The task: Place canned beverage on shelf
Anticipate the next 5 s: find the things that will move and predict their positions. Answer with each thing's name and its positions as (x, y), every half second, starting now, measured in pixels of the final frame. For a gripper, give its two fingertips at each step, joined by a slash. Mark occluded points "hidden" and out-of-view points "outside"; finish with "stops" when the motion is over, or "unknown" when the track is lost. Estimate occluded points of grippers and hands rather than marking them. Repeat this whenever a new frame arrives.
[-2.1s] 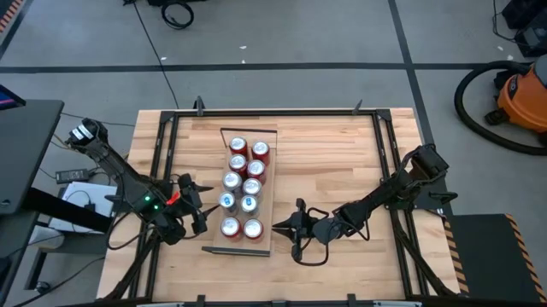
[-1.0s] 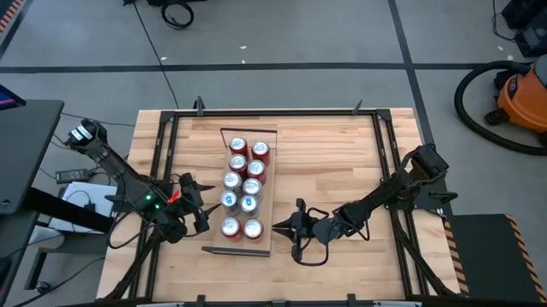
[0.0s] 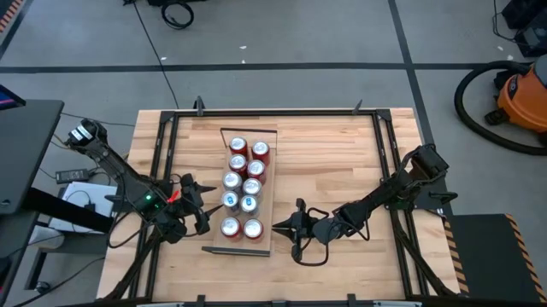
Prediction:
robot's left gripper: (217, 189)/(223, 205) (217, 187)/(223, 204) (219, 192)/(222, 206) (222, 200)/(224, 209) (222, 202)/(223, 207) (222, 206)/(222, 206) (223, 200)/(223, 201) (223, 203)/(223, 204) (213, 204)/(213, 206) (205, 194)/(205, 194) (201, 182)/(201, 182)
robot's right gripper: (272, 229)/(272, 226) (272, 229)/(272, 226) (272, 229)/(272, 226) (272, 229)/(272, 226) (272, 229)/(272, 226) (272, 229)/(273, 226) (271, 229)/(272, 226) (273, 230)/(273, 228) (280, 221)/(280, 219) (304, 184)/(304, 184) (325, 172)/(325, 172)

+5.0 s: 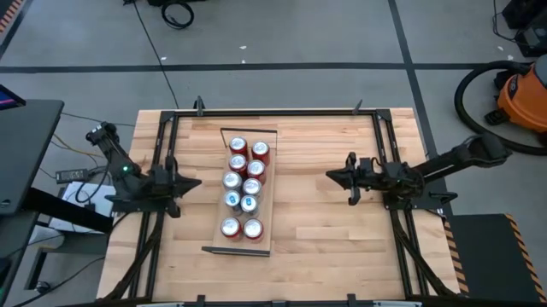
robot's left gripper: (201, 182)/(201, 182) (201, 186)/(201, 186) (203, 198)/(203, 198) stops
robot's right gripper: (325, 172)/(325, 172) (336, 167)/(336, 166) (349, 153)/(349, 152) (347, 158)/(347, 158) stops

